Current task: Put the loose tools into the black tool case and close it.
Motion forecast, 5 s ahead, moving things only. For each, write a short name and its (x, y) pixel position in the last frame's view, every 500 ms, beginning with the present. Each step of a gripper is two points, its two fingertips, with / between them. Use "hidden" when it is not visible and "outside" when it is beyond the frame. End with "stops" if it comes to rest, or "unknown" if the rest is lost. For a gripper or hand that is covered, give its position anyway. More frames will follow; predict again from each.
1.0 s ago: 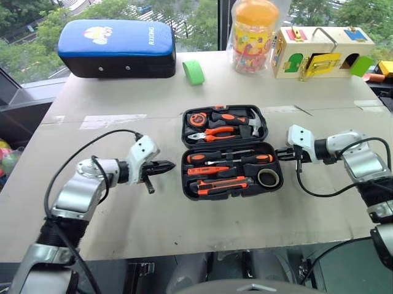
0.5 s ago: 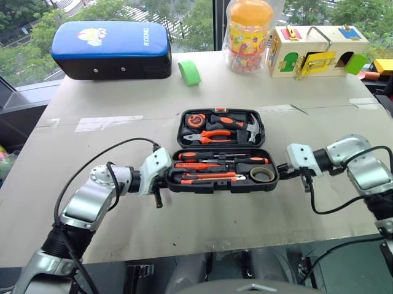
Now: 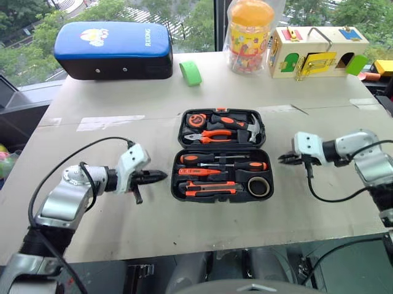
black tool case: (222, 157) (228, 161) (232, 165) (231, 171) (230, 177) (231, 177) (229, 178) (229, 176) (229, 168) (230, 173) (231, 177)
left gripper: (167, 175)/(167, 176) (179, 179)/(179, 181) (186, 186)/(186, 189) (184, 188)/(184, 190) (182, 190)/(182, 192) (162, 166)/(172, 169) (181, 142)/(192, 143) (185, 146)/(187, 149) (182, 141)/(184, 143) (164, 145)/(168, 148) (145, 150)/(151, 154)
right gripper: (278, 158)/(279, 162) (275, 163)/(275, 166) (275, 171)/(276, 174) (276, 178)/(277, 181) (277, 184)/(277, 187) (288, 162)/(285, 176) (276, 134)/(262, 142) (266, 138)/(264, 141) (267, 132)/(265, 134) (275, 163)/(275, 168) (283, 193)/(284, 202)

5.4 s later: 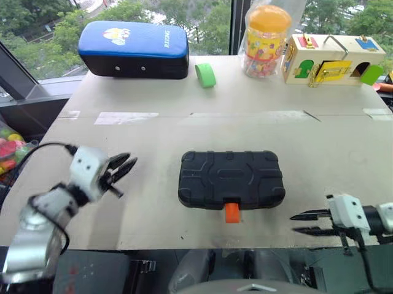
black tool case: (232, 181) (232, 177) (233, 175) (237, 175) (238, 175) (238, 175) (238, 175) (236, 174) (231, 174) stops
left gripper: (130, 154)/(138, 158) (174, 163)/(174, 165) (201, 166)/(201, 168) (217, 162)/(217, 164) (227, 168)/(227, 171) (229, 168)/(230, 170) (232, 167)/(232, 170) (236, 165)/(236, 168) (241, 160)/(241, 164) (243, 163)/(243, 166) (164, 163)/(169, 181)
right gripper: (290, 218)/(292, 229) (272, 194)/(272, 197) (270, 175)/(270, 179) (275, 181)/(275, 185) (269, 192)/(269, 197) (266, 192)/(266, 196) (262, 192)/(262, 196) (260, 190)/(260, 194) (259, 186)/(259, 190) (252, 181)/(252, 184) (306, 158)/(308, 186)

